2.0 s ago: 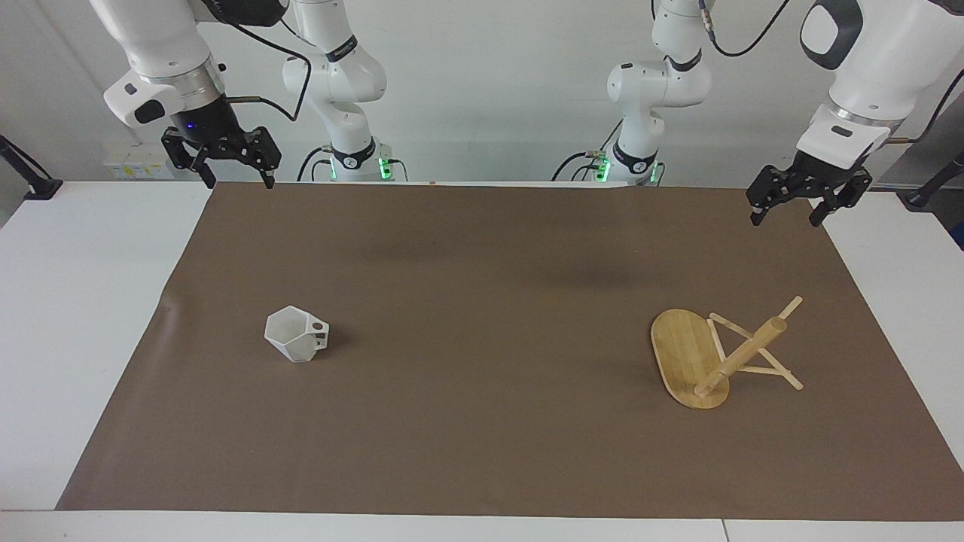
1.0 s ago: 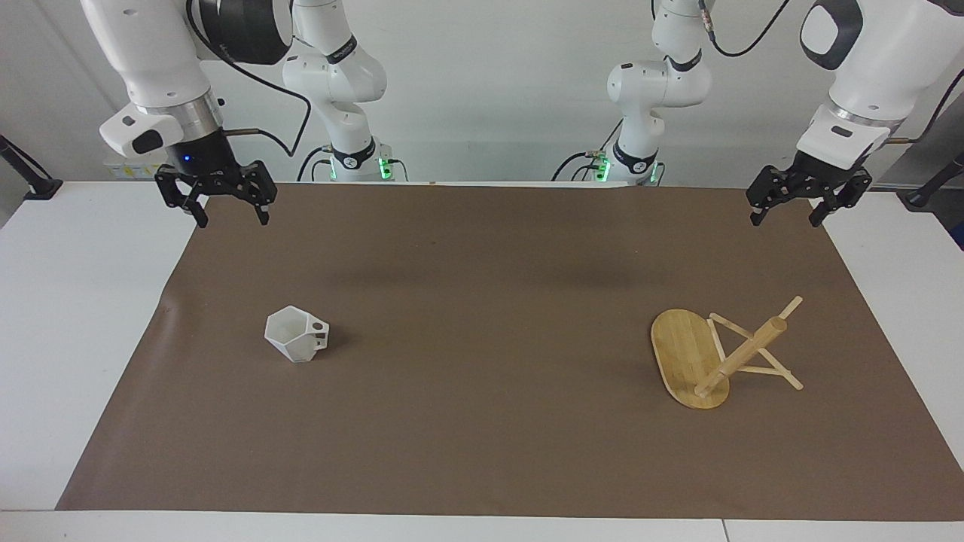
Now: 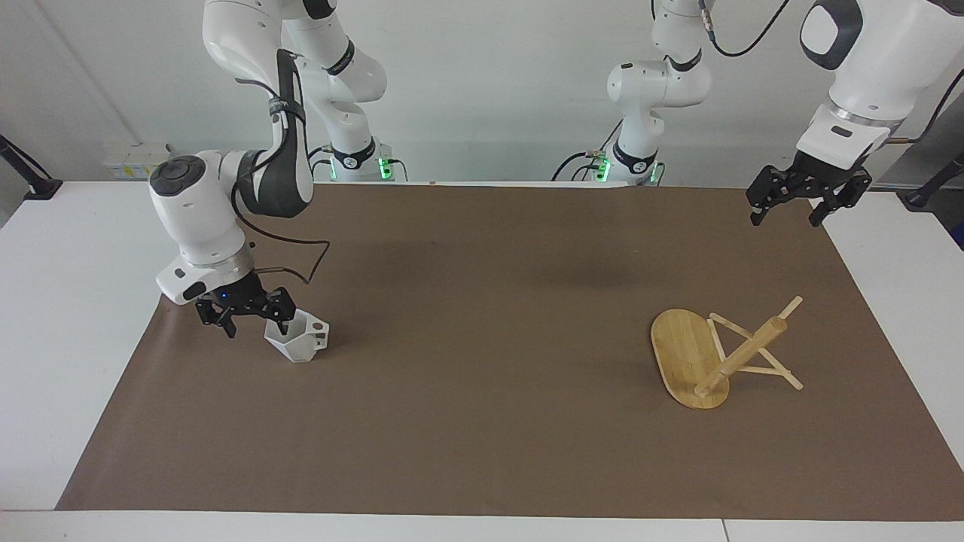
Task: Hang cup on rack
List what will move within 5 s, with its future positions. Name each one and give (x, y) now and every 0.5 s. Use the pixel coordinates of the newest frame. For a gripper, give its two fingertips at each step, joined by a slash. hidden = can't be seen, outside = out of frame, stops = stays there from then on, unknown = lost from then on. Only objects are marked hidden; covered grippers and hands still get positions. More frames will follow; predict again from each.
white hexagonal cup: (297, 333) (297, 333) (297, 333) (297, 333) (295, 334) (297, 334) (321, 320) (399, 272) (499, 226) (548, 203) (563, 195)
robot's left gripper: (758, 221)/(814, 221) (758, 221)/(814, 221) (758, 221)/(814, 221) (758, 221)/(814, 221) (758, 221)/(814, 221) (758, 221)/(814, 221) (758, 221)/(814, 221) (758, 221)/(814, 221) (758, 221)/(814, 221) (761, 220)/(816, 220) (735, 213)/(787, 230)
robot's right gripper: (235, 335)/(283, 332) (242, 336)/(288, 332) (237, 336)/(276, 333) (242, 335)/(277, 333) (253, 335)/(278, 335) (268, 335)/(269, 335) (292, 324)/(294, 324) (380, 276)/(382, 275) (476, 234)/(478, 233) (518, 218)/(519, 216) (536, 207)/(537, 206)

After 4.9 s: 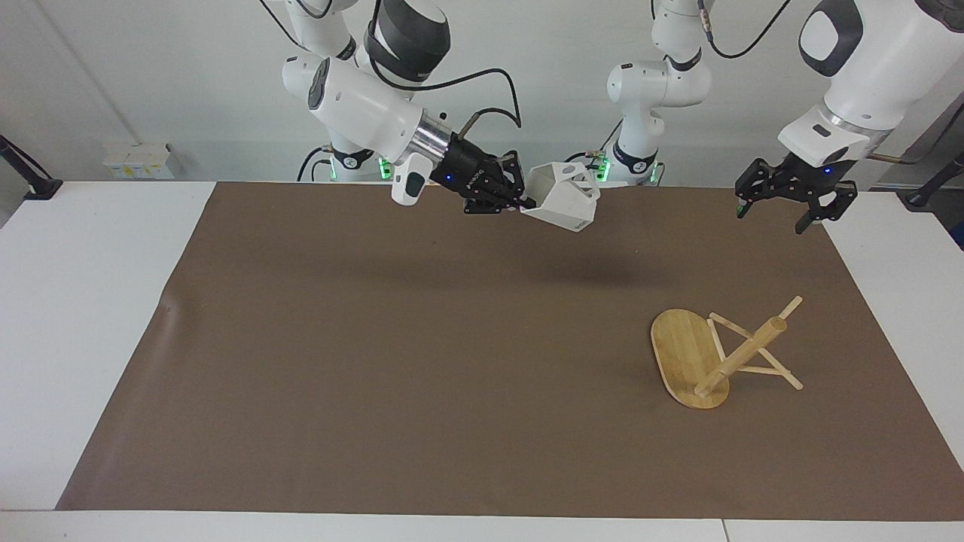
white hexagonal cup: (560, 196) (575, 190) (586, 188) (594, 191) (601, 194) (610, 197) stops
robot's left gripper: (742, 214)/(797, 228) (704, 209)/(748, 238) (681, 203)/(715, 241) (668, 197)/(693, 238) (644, 198)/(668, 238) (609, 192)/(631, 232) (609, 192)/(631, 231) (609, 191)/(630, 230) (609, 193)/(629, 229) (610, 200)/(626, 228) (611, 201)/(627, 229)
robot's right gripper: (533, 209)/(534, 208) (547, 203)/(548, 202) (557, 203)/(558, 202) (564, 205)/(566, 204) (567, 206)/(568, 204) (582, 209)/(584, 208) stops

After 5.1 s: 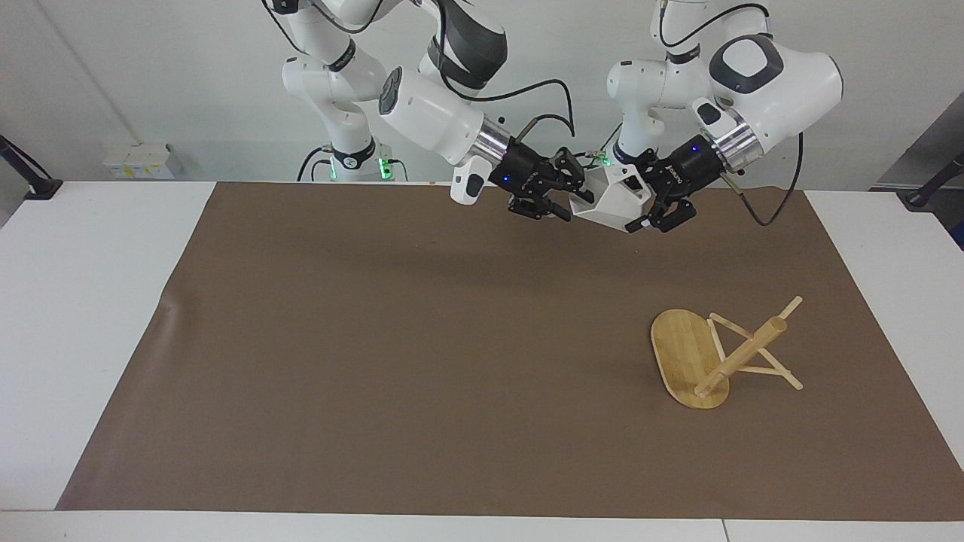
white hexagonal cup: (610, 197) (616, 205) (634, 225) (647, 272) (657, 302) (666, 313) (673, 317) (680, 324) (688, 331) (708, 337) (719, 341)
robot's left gripper: (612, 202)/(628, 230) (617, 209)/(636, 236) (634, 228)/(659, 254) (645, 267)/(676, 290) (650, 294)/(683, 315) (656, 300)/(690, 320) (660, 302)/(695, 322) (662, 306)/(698, 325) (667, 316)/(702, 333) (683, 321)/(718, 336) (690, 324)/(723, 337)
robot's right gripper: (572, 216)/(591, 200) (552, 226)/(589, 197) (462, 274)/(500, 252) (344, 296)/(393, 285) (263, 278)/(317, 278) (233, 254)/(287, 256) (213, 235)/(268, 239) (193, 227)/(246, 234) (194, 206)/(249, 212) (199, 195)/(252, 199) (200, 194)/(253, 198)

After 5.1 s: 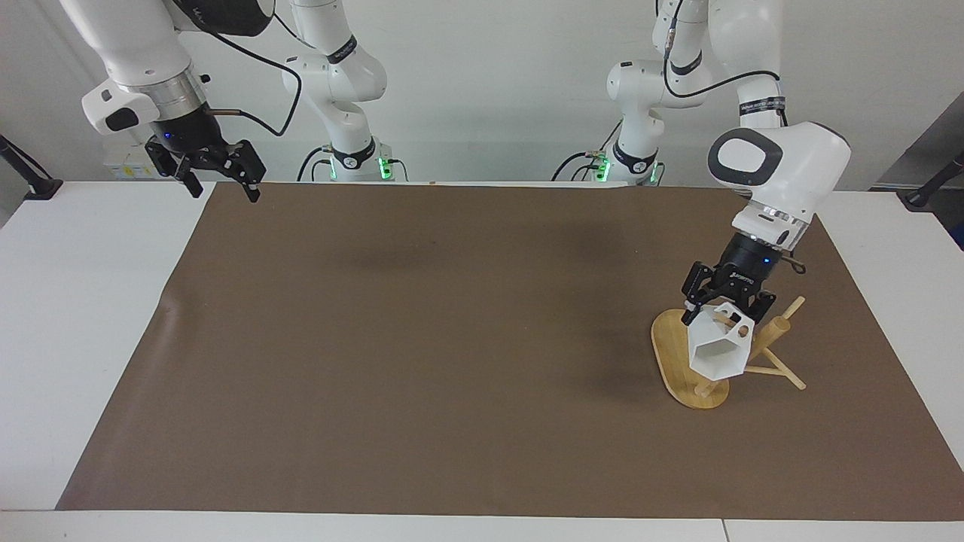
robot's left gripper: (690, 324)/(723, 337) (693, 327)/(724, 338) (694, 329)/(724, 339) (692, 325)/(733, 337) (719, 310)/(765, 321) (736, 263)/(788, 272) (759, 224)/(814, 232) (755, 216)/(809, 224) (755, 215)/(809, 223) (755, 214)/(809, 222) (754, 206)/(808, 210)

